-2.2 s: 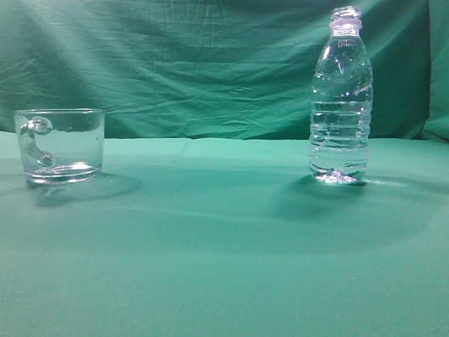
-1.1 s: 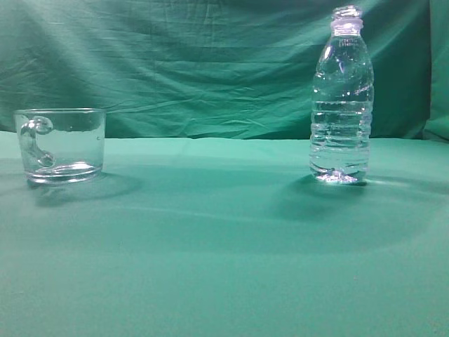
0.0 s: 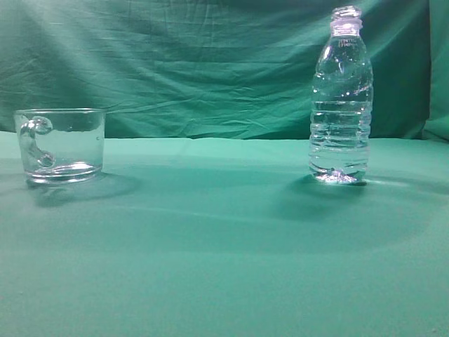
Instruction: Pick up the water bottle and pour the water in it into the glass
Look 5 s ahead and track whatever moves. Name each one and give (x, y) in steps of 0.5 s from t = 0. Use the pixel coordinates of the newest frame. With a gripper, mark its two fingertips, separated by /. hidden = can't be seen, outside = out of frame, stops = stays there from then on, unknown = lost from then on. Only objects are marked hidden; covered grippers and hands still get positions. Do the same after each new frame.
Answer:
clear plastic water bottle: (341, 100) (341, 100) (341, 100) (336, 87) (328, 63) (273, 68) (209, 78) (148, 87) (149, 96) (149, 92) (151, 90)
robot's right gripper: (415, 136)/(420, 135) (323, 152)/(365, 142) (293, 142)/(329, 134) (297, 134)/(314, 129) (293, 121)/(308, 115) (263, 73)/(276, 59) (214, 68)/(222, 51) (191, 82)/(193, 65) (194, 77)/(193, 59) (193, 67)/(190, 49) (195, 59)/(189, 42)

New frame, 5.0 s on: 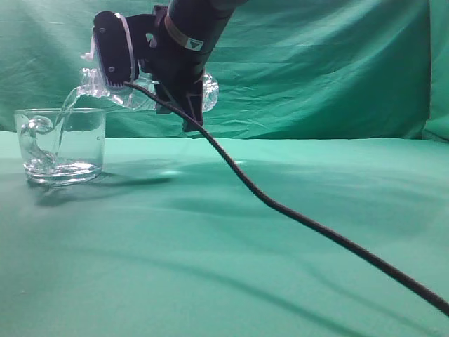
clear plastic water bottle: (151, 90) (153, 89) (158, 87) (159, 86) (156, 87) (162, 59) (223, 7) (328, 0) (373, 24) (365, 54) (356, 84)
robot's right gripper: (195, 59)/(189, 42) (196, 58)/(191, 41) (201, 55)/(195, 38) (202, 54)/(196, 37) (199, 55)/(196, 38) (193, 56)/(202, 40) (233, 5)/outside (324, 35)/(340, 27) (335, 94)/(349, 85) (310, 135)/(321, 127) (301, 146)/(321, 130)

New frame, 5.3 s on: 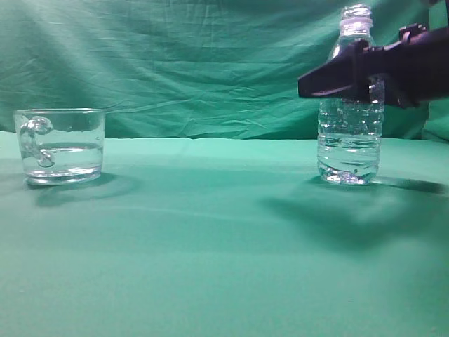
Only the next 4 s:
robot's right gripper: (301, 129)/(328, 109) (336, 34)/(368, 18) outside outside outside outside outside outside outside

